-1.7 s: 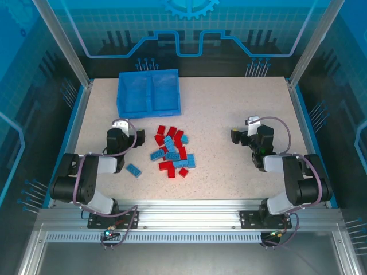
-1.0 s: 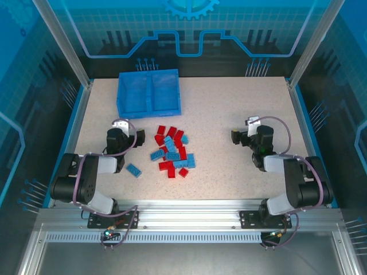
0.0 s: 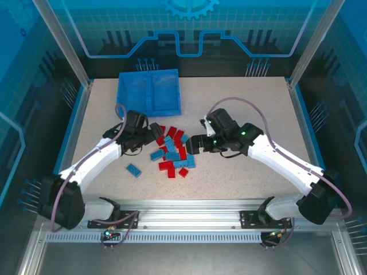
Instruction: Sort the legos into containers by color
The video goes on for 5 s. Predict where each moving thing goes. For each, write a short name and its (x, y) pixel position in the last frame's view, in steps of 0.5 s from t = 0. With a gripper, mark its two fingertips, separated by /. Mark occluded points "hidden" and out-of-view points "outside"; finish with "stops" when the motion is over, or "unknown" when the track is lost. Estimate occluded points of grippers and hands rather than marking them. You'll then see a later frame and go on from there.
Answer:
small red lego brick: (158, 137) hidden hidden hidden hidden (144, 90) stops
robot's left gripper: (140, 142)/(157, 132) (148, 144)/(162, 135) (154, 142)/(159, 139) (145, 120)/(149, 117) (130, 95)/(133, 92) (131, 95)/(138, 90) (116, 98)/(125, 92) (97, 144)/(120, 137) (100, 146)/(123, 139) (106, 132)/(128, 129) (115, 142)/(137, 142)
robot's right gripper: (189, 148)/(208, 146) (187, 151)/(207, 149) (187, 153)/(206, 151) (185, 151)/(204, 149) (189, 150)/(208, 148) (195, 150)/(215, 149) (164, 162)/(185, 153) (128, 175)/(141, 164) (132, 176)/(136, 172) (149, 142)/(154, 139) (156, 100)/(161, 98)

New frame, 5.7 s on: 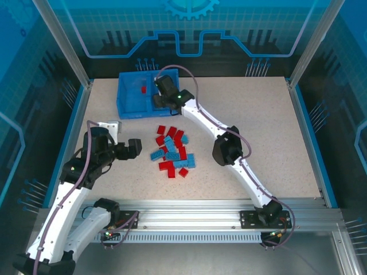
square red lego brick: (161, 130) (161, 130) (161, 130) hidden hidden hidden hidden hidden (134, 105) hidden hidden
robot's left gripper: (116, 141)/(138, 142) (129, 145)/(147, 139) (148, 132)/(164, 128) (157, 131)/(166, 129) (155, 131)/(161, 129) (135, 93)/(141, 91) (130, 103)/(136, 100) (130, 102)/(138, 97) (134, 102)/(146, 99) (138, 124)/(157, 128) (139, 125)/(158, 130)
robot's right gripper: (156, 99)/(165, 96) (174, 104)/(187, 98) (199, 155)/(214, 150) (205, 153)/(221, 150) (197, 155)/(213, 151) (199, 148)/(216, 145) (205, 147)/(222, 145) (204, 147)/(221, 145) (183, 142)/(202, 135) (175, 142)/(191, 132) (175, 140)/(188, 134)

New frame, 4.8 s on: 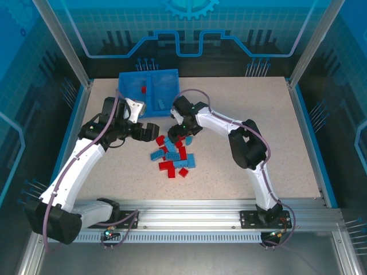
rectangular red lego brick: (181, 136) hidden hidden hidden hidden (133, 97) stops
robot's left gripper: (138, 125)/(157, 130) (139, 125)/(158, 131) (136, 124)/(155, 129) (95, 124)/(117, 115) (80, 133)/(100, 119) (80, 133)/(100, 119) (86, 130)/(107, 118) (139, 125)/(159, 120) (164, 129)/(177, 128) (161, 146)/(174, 143) (164, 148)/(171, 146)
robot's right gripper: (174, 139)/(189, 132) (176, 140)/(186, 136) (175, 129)/(186, 125) (152, 123)/(162, 115) (133, 105)/(143, 97) (130, 98)/(144, 86) (128, 100)/(143, 85) (181, 129)/(199, 115) (215, 155)/(236, 148) (217, 157)/(238, 150) (215, 158)/(236, 151)

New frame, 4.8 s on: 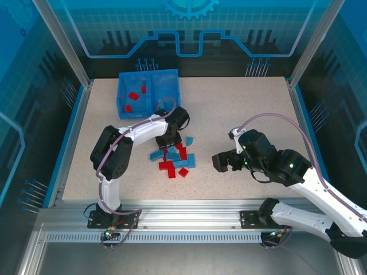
long blue lego brick: (171, 147) (169, 147) (170, 123) (170, 116) (169, 109) (169, 103) stops
long blue lego brick: (157, 155) (151, 158) stops
robot's left gripper: (164, 147)/(172, 144) (164, 147)/(170, 146) (163, 117)/(169, 115) (157, 80)/(163, 77) (164, 92)/(171, 90) (161, 89)/(170, 87) (142, 132)/(153, 131) (141, 154)/(159, 156) (143, 156)/(159, 159) (141, 155)/(157, 158) (145, 158)/(156, 159)

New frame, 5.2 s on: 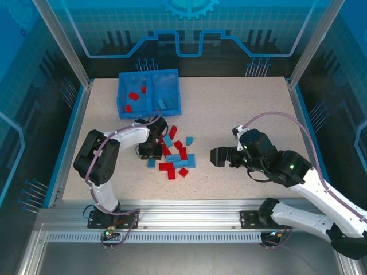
long blue lego brick: (151, 162) (154, 133) hidden (167, 100) stops
robot's left gripper: (148, 159)/(155, 159) (151, 130)/(157, 130) (160, 90)/(166, 89) (160, 93)/(170, 92) (149, 88)/(161, 86) (125, 126)/(144, 126) (141, 143)/(161, 138) (148, 139)/(162, 139) (151, 136)/(165, 137) (152, 140)/(161, 140) (139, 119)/(149, 117)
robot's right gripper: (213, 153)/(234, 152) (206, 153)/(225, 148) (201, 151)/(220, 145) (206, 151)/(226, 146) (191, 151)/(212, 145) (170, 149)/(190, 141) (165, 148)/(184, 139) (176, 154)/(196, 147) (179, 152)/(199, 146) stops

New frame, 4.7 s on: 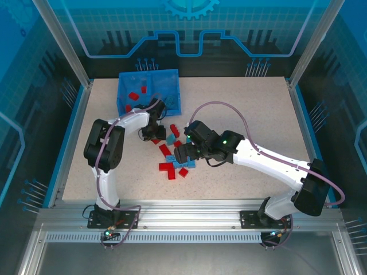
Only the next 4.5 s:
wide red lego brick: (156, 139) hidden (135, 101) (142, 106) stops
short blue lego brick: (170, 139) (170, 139) (170, 139) hidden hidden (171, 140) hidden hidden hidden (164, 106)
robot's left gripper: (152, 139)/(161, 139) (127, 98)/(136, 94) (128, 101)/(139, 96) (123, 97)/(137, 89) (123, 126)/(144, 126) (126, 130)/(147, 131) (126, 130)/(147, 131) (117, 129)/(139, 130) stops
robot's right gripper: (180, 153)/(200, 147) (180, 154)/(201, 147) (183, 151)/(204, 145) (170, 143)/(190, 136) (164, 136)/(178, 133) (166, 142)/(177, 140) (167, 140)/(174, 139) (156, 103)/(163, 103) (155, 100)/(165, 99) (150, 88)/(166, 87)

